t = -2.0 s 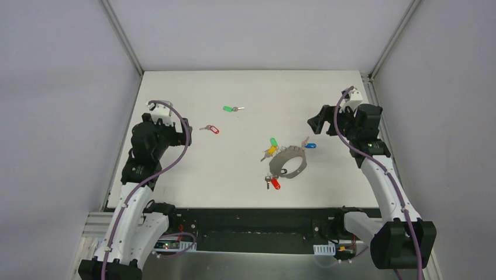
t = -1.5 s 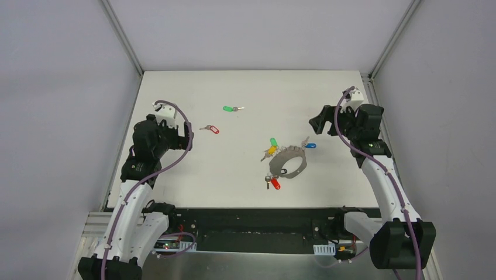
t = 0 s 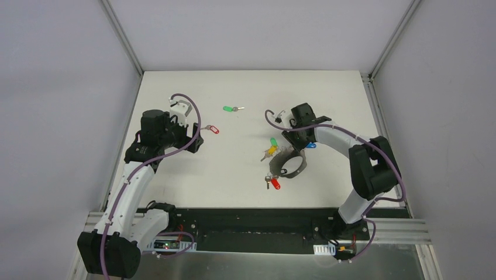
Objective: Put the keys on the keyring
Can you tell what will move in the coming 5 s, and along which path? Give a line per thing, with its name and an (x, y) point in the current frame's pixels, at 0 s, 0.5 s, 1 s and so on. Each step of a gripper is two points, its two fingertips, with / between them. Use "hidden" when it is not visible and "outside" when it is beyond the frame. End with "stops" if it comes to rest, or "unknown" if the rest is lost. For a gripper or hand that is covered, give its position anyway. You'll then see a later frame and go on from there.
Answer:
large metal keyring with tagged keys: (287, 162) (287, 162) (286, 161) (281, 156) (268, 152) (257, 153) (259, 152) (261, 157) (259, 155) (255, 155) (256, 158)
robot's left gripper: (182, 131)/(202, 140) (182, 131)/(202, 140) (182, 131)/(202, 140) (198, 120)/(216, 133) (239, 115)/(247, 129) (255, 128)/(258, 136) (259, 130)/(261, 137) (262, 132)/(262, 133) (261, 134)/(261, 135) (260, 138)/(260, 139) (260, 141)/(260, 143)
robot's right gripper: (295, 148)/(299, 144) (298, 147)/(300, 144) (298, 145)/(298, 145) (287, 130)/(287, 130) (269, 134)/(269, 134) (262, 137)/(262, 137) (260, 136)/(260, 136) (261, 134)/(261, 134) (261, 136)/(261, 135) (263, 139)/(263, 137) (262, 142)/(262, 139)

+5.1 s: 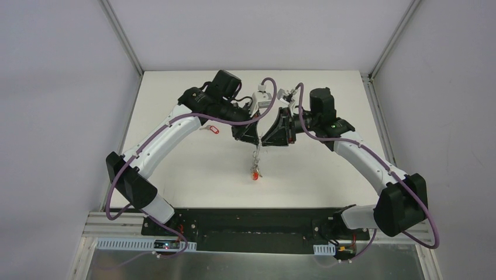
large metal keyring with tagged keys: (257, 159) (260, 159) (255, 142) (260, 141) (261, 136) (261, 139) (256, 140) (251, 145) (257, 150) (255, 155) (257, 154)
robot's left gripper: (260, 141)/(260, 143) (261, 139)/(261, 140) (253, 116)/(257, 122) (259, 110)/(260, 115) (259, 115)/(260, 118) (262, 117)/(263, 119) (263, 117)/(263, 118) (256, 127)/(256, 128) (257, 135)/(258, 136) (258, 136)/(259, 137) (261, 139)/(262, 140)
robot's right gripper: (262, 143)/(261, 140) (261, 140)/(261, 140) (259, 123)/(259, 123) (261, 119)/(261, 119) (264, 117)/(264, 117) (264, 118)/(264, 118) (264, 117)/(264, 117) (265, 126)/(265, 123) (264, 134)/(263, 129) (264, 139)/(263, 135) (270, 135)/(269, 129)

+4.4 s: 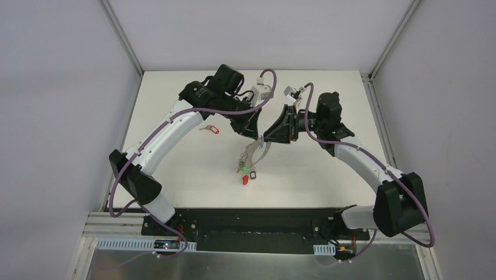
large metal keyring with tagged keys: (254, 155) (257, 154) (259, 153) (261, 154) (263, 155) (262, 156) (261, 151) (258, 145) (260, 146) (260, 146) (259, 150)
robot's left gripper: (258, 136)/(259, 137) (261, 139)/(261, 140) (264, 136)/(265, 137) (265, 138)/(266, 139) (266, 138)/(267, 139) (266, 138)/(266, 139) (258, 124)/(260, 127) (261, 118)/(262, 123) (263, 122)/(264, 124) (263, 123)/(264, 124) (262, 131)/(262, 132)
robot's right gripper: (264, 139)/(263, 135) (269, 134)/(269, 128) (271, 143)/(271, 139) (270, 145)/(270, 140) (268, 144)/(267, 140) (266, 141)/(266, 141) (264, 136)/(264, 136) (263, 129)/(263, 129) (262, 128)/(262, 128) (263, 127)/(263, 127) (264, 134)/(263, 130)

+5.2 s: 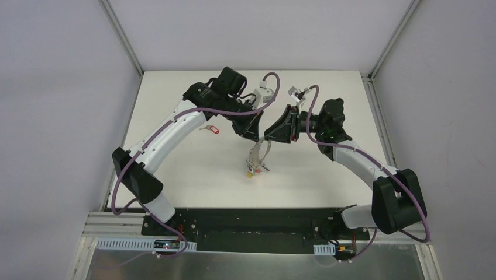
large metal keyring with tagged keys: (258, 155) (256, 154) (256, 154) (257, 155) (259, 157) (259, 156) (258, 150) (260, 147) (260, 145) (258, 148) (258, 152)
robot's left gripper: (258, 138)/(259, 139) (258, 138)/(259, 139) (259, 138)/(260, 139) (260, 140)/(260, 141) (261, 141)/(262, 142) (260, 139)/(261, 140) (256, 126)/(259, 129) (260, 124)/(262, 126) (262, 124)/(263, 125) (257, 131)/(258, 131) (256, 136)/(257, 137)
robot's right gripper: (265, 137)/(264, 133) (262, 142)/(262, 139) (262, 144)/(262, 141) (264, 142)/(264, 140) (261, 145)/(261, 143) (261, 143)/(261, 143) (260, 130)/(260, 130) (261, 124)/(261, 124) (262, 125)/(262, 125) (264, 132)/(264, 129) (263, 139)/(262, 135)

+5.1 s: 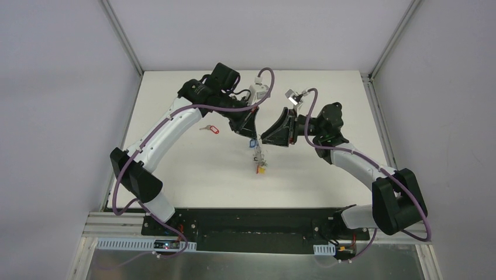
large metal keyring with tagged keys: (259, 153) (257, 158) (256, 155) (258, 158) (258, 160) (258, 155) (258, 152) (257, 150) (258, 150) (259, 150) (236, 153)
robot's left gripper: (257, 136)/(257, 137) (257, 139)/(258, 140) (258, 139)/(258, 140) (258, 140)/(258, 141) (259, 140)/(259, 141) (257, 136)/(258, 138) (259, 131)/(261, 134) (259, 133)/(260, 135) (260, 133)/(261, 134) (259, 135)/(260, 135) (233, 133)/(234, 134)
robot's right gripper: (262, 140)/(261, 136) (260, 141)/(260, 139) (259, 142)/(258, 139) (261, 140)/(261, 138) (259, 142)/(259, 141) (259, 136)/(259, 136) (259, 133)/(259, 133) (260, 132)/(260, 132) (261, 132)/(261, 132) (261, 133)/(261, 130) (260, 110)/(266, 104)

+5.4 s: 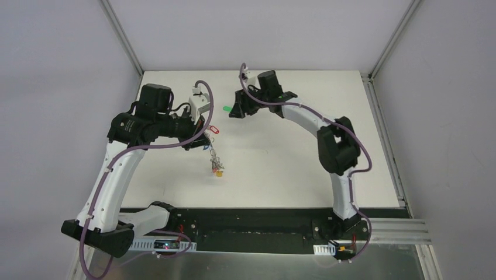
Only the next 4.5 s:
key with red tag: (210, 129) (212, 129) (215, 128) (229, 138) (238, 142) (243, 145) (243, 145) (243, 145) (248, 143) hidden
robot's right gripper: (230, 115)/(238, 112) (208, 129)/(215, 124) (211, 127)/(214, 124) (224, 133)/(224, 132) (263, 142)/(264, 142) (243, 143)/(248, 137) (239, 145)/(242, 139) (241, 145)/(242, 141) (241, 142)/(241, 141) (242, 141)/(242, 141)

